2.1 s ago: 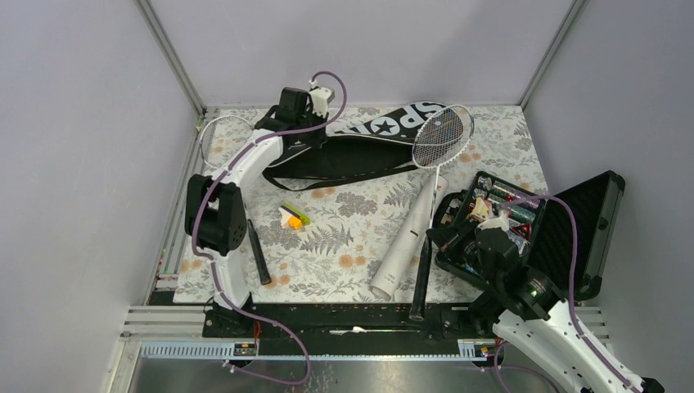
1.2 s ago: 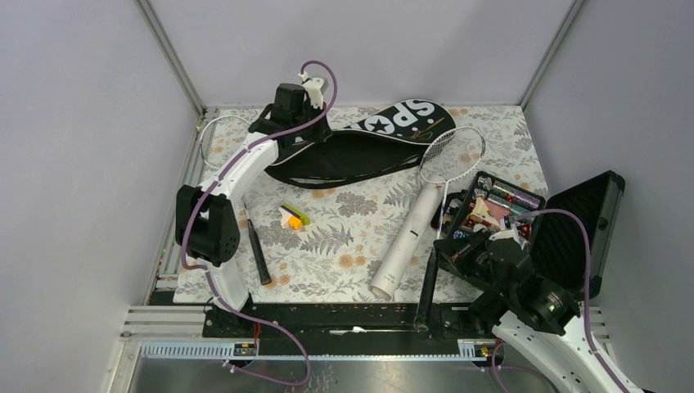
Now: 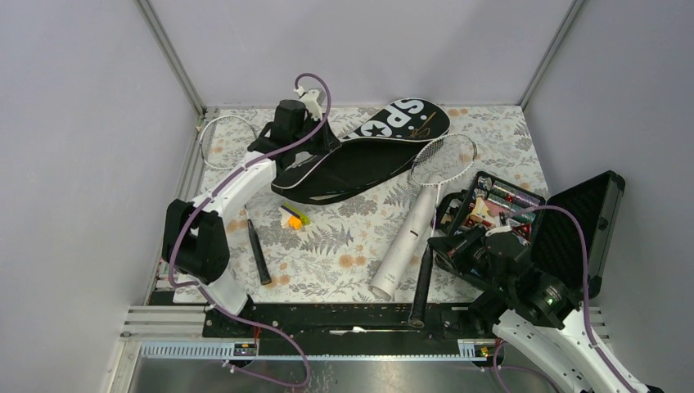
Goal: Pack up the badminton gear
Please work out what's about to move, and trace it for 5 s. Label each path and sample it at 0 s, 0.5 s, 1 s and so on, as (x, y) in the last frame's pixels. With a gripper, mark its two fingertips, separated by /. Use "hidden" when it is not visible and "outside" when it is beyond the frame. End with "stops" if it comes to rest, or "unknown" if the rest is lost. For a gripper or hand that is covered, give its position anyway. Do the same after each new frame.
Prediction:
black SPORT racket bag: (361, 154) (364, 158) (369, 166) (374, 172) (376, 176) (376, 176) (375, 174) (365, 180) (359, 182) stops
white badminton racket: (434, 224) (413, 225) (397, 225) (385, 215) (383, 199) (380, 187) hidden hidden hidden hidden hidden
robot's left gripper: (339, 143)/(339, 143) (345, 149)/(345, 149) (351, 166)/(351, 166) (359, 180)/(359, 180) (365, 194)/(365, 194) (364, 193)/(364, 193) (367, 189)/(367, 189) (361, 195)/(367, 194) (299, 179)/(310, 176) (240, 196)/(249, 192) (242, 210)/(250, 206)
robot's right gripper: (430, 241)/(430, 241) (412, 239)/(412, 239) (396, 237)/(396, 237) (383, 226)/(383, 226) (380, 209)/(380, 209) (372, 189)/(372, 189) (362, 191)/(362, 191) (375, 179)/(383, 188) (394, 174)/(404, 181) stops

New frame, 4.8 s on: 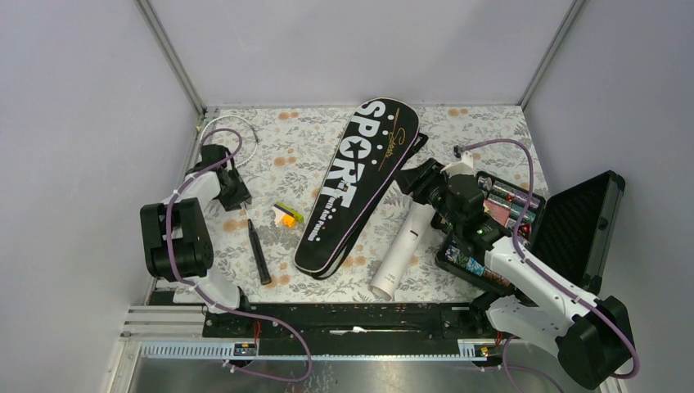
white badminton racket: (242, 194) (242, 194) (238, 186) (252, 167) (302, 166) (326, 175) (341, 185) (359, 184) (384, 183) (398, 195) (408, 204)
robot's left gripper: (240, 207)/(248, 202) (246, 208)/(248, 207) (246, 206)/(247, 206) (250, 186)/(250, 186) (303, 191)/(303, 191) (324, 206)/(325, 206) (334, 215)/(334, 215) (328, 213)/(345, 218) (328, 218)/(346, 224) (332, 226)/(351, 234) (346, 230)/(348, 231)
robot's right gripper: (394, 173)/(404, 177) (392, 174)/(402, 178) (392, 176)/(401, 180) (382, 181)/(391, 185) (347, 194)/(355, 196) (335, 196)/(342, 198) (331, 197)/(335, 199) (341, 200)/(341, 200) (375, 199)/(375, 199) (392, 222)/(392, 222) (396, 221)/(396, 221)

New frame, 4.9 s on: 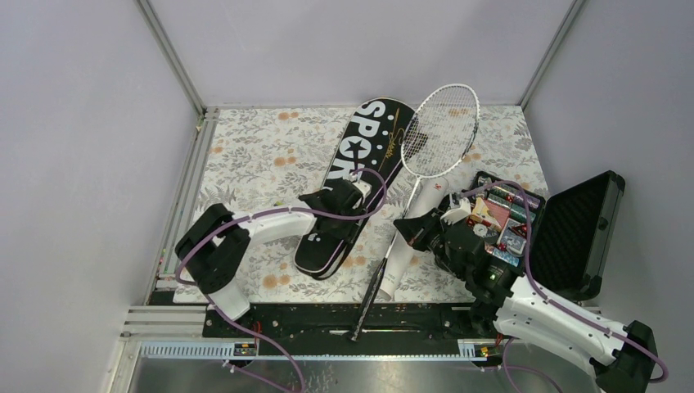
white badminton racket: (408, 204) (407, 205) (407, 206) (403, 213) (399, 221) (385, 232) (374, 237) (369, 238) (366, 234) (365, 228) hidden
robot's left gripper: (340, 228)/(353, 235) (342, 227)/(347, 230) (338, 224)/(349, 231) (343, 226)/(343, 227) (341, 211)/(342, 211) (341, 204)/(341, 204) (342, 209)/(342, 210) (344, 210)/(344, 210) (348, 214)/(348, 215) (353, 221)/(353, 221) (352, 221)/(353, 221)
robot's right gripper: (396, 221)/(396, 221) (396, 222)/(396, 222) (396, 222)/(396, 222) (395, 224)/(395, 224) (392, 227)/(392, 227) (383, 230)/(383, 230) (372, 234)/(372, 234) (367, 230)/(367, 230) (365, 227)/(365, 227) (361, 223)/(361, 223) (362, 197)/(362, 197)

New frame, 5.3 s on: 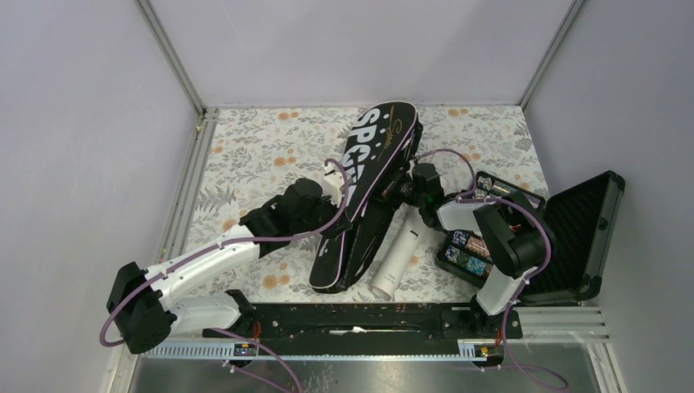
black SPORT racket bag: (367, 192) (373, 189) (367, 195) (363, 196) (363, 196) (363, 196) (361, 197) (354, 203) stops
robot's left gripper: (351, 225)/(352, 225) (354, 221)/(354, 221) (352, 225)/(352, 225) (346, 225)/(353, 228) (326, 224)/(351, 233) (307, 214)/(337, 224) (311, 217)/(338, 228) (322, 220)/(349, 237) (318, 226)/(344, 240) (321, 245)/(335, 250) (332, 245)/(342, 249)
robot's right gripper: (366, 190)/(366, 190) (368, 181)/(368, 181) (367, 183)/(374, 191) (375, 184)/(387, 194) (380, 190)/(394, 200) (379, 196)/(390, 205) (380, 198)/(380, 198) (364, 192)/(364, 192) (363, 194)/(372, 201) (368, 200)/(385, 212) (369, 202)/(379, 209)

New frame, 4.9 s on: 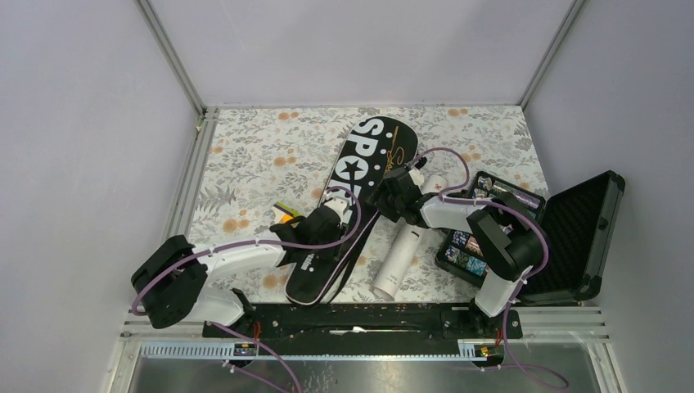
black SPORT racket bag: (354, 205) (353, 205) (352, 206) (353, 208) (354, 208) (353, 209) (349, 212) (338, 219) (329, 228) (328, 232) (328, 235)
robot's left gripper: (330, 246)/(341, 250) (332, 244)/(345, 249) (328, 233)/(350, 247) (332, 232)/(355, 250) (337, 232)/(360, 250) (334, 231)/(357, 247) (334, 240)/(335, 241) (322, 242)/(323, 243) (311, 251)/(312, 252) (307, 255)/(308, 256) (308, 257)/(310, 258)
robot's right gripper: (366, 200)/(380, 210) (373, 204)/(373, 204) (368, 200)/(368, 200) (366, 194)/(366, 194) (368, 195)/(368, 195) (365, 192)/(365, 192) (361, 191)/(366, 196) (385, 167)/(406, 170) (405, 175)/(422, 181) (403, 172)/(418, 169) (403, 164)/(418, 155)

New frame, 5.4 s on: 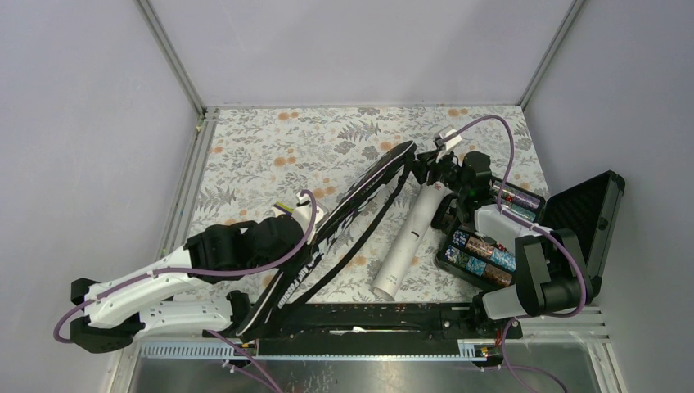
black SPORT racket bag: (327, 237) (328, 236) (329, 236) (333, 229) (345, 217) (359, 201) (366, 189) (365, 179) (365, 173) stops
robot's left gripper: (309, 256)/(310, 258) (309, 256)/(310, 257) (311, 255)/(312, 256) (312, 251)/(314, 252) (331, 235)/(333, 235) (339, 212)/(352, 221) (294, 207)/(314, 233) (309, 228)/(325, 257) (313, 233)/(330, 266) (319, 233)/(335, 266) (321, 235)/(333, 257)
robot's right gripper: (407, 162)/(416, 155) (406, 164)/(415, 157) (412, 159)/(412, 159) (402, 161)/(402, 161) (373, 186)/(373, 186) (368, 195)/(368, 195) (369, 181)/(369, 181) (368, 162)/(368, 162) (369, 154)/(369, 154) (373, 151)/(373, 151) (378, 148)/(378, 148)

